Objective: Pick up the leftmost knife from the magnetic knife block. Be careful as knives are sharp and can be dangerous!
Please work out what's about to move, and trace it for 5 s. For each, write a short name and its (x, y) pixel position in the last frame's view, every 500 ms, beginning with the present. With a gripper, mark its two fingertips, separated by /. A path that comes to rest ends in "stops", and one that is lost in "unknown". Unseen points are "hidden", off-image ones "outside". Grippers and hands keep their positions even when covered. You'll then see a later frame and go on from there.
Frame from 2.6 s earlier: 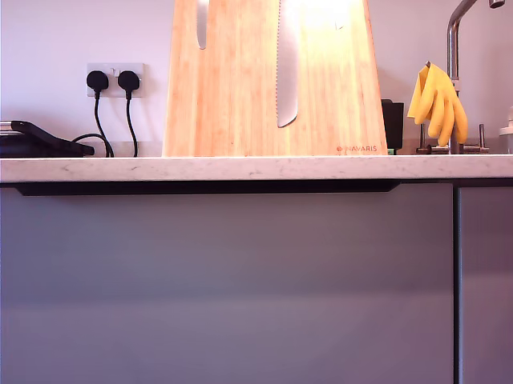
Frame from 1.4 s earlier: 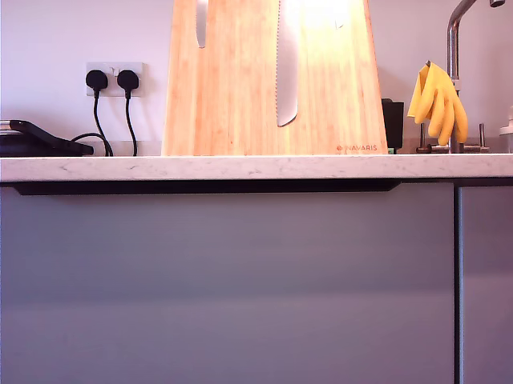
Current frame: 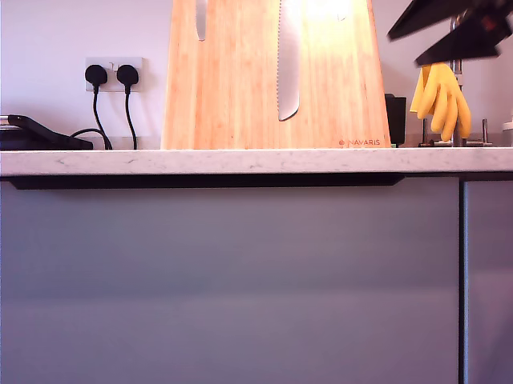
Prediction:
right gripper: (389, 37)/(416, 62) (370, 74)/(393, 92) (363, 71)/(378, 91) (358, 82)/(372, 102) (350, 86)/(367, 105) (342, 90)/(363, 108) (346, 87)/(368, 109) (349, 89)/(368, 119) (349, 93)/(364, 126) (348, 95)/(360, 113) (347, 95)/(358, 112)

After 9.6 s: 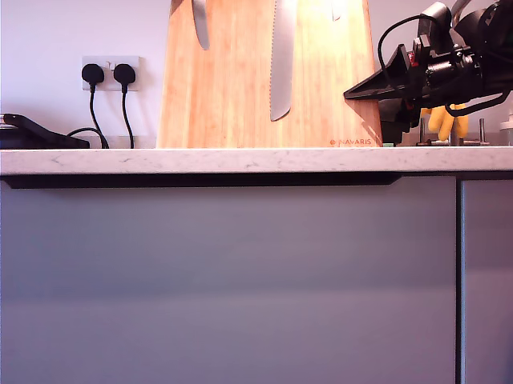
small serrated knife: (200, 18) (200, 18) (198, 17) (193, 17) (187, 17) (189, 15) (192, 12) (189, 13) (206, 13) (201, 14) (189, 19)

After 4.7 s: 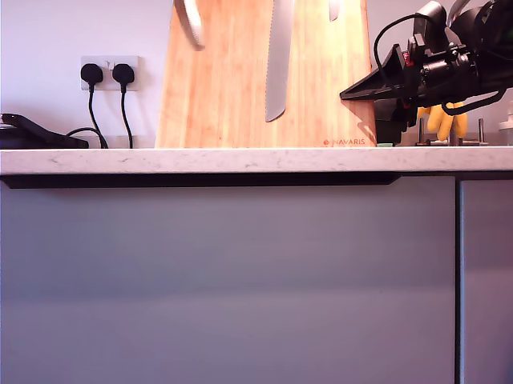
small serrated knife: (192, 16) (187, 21) (185, 24) (187, 24) (180, 25) (131, 35) (112, 62) (103, 105) (94, 133) hidden hidden
left gripper: outside outside (192, 0)/(191, 7) (194, 0)/(194, 7) (187, 1)/(186, 10) (143, 15)/(138, 29) (127, 50)/(121, 63) (117, 95)/(111, 105) (107, 129)/(100, 136) (107, 145)/(98, 151) (109, 141)/(89, 150)

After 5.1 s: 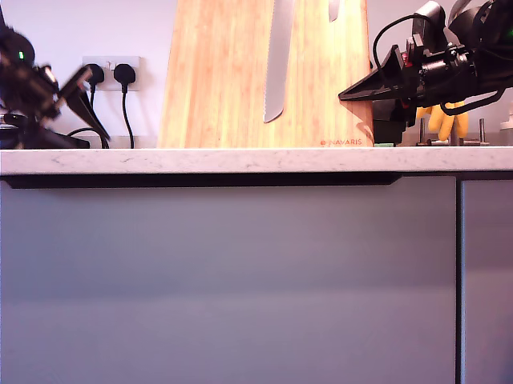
wooden magnetic knife block: (269, 73) (270, 73) (270, 73) (271, 73) (272, 74) (272, 74) (273, 74) (274, 75) (275, 77) stops
left gripper: (110, 139)/(87, 149) (103, 75)/(98, 77) (124, 48)/(120, 51) (138, 31)/(134, 35) (140, 29)/(136, 34) (140, 29)/(136, 34) outside outside outside (134, 42)/(128, 46) (98, 1)/(94, 3)
right gripper: (338, 97)/(350, 111) (340, 97)/(352, 111) (340, 95)/(353, 115) (345, 87)/(357, 110) (358, 72)/(368, 95) (380, 61)/(385, 81) (394, 60)/(397, 65) outside outside outside outside

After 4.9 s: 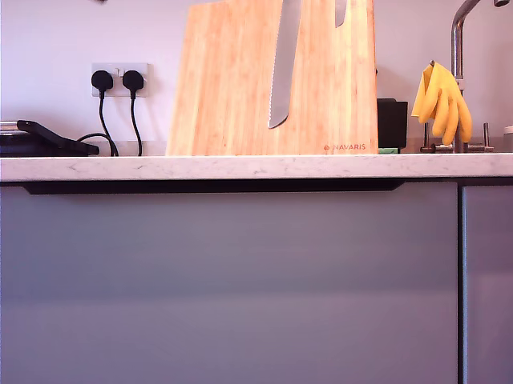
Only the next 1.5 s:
left gripper: (107, 0)/(102, 2) (65, 5)/(60, 10) (22, 16)/(19, 23) outside

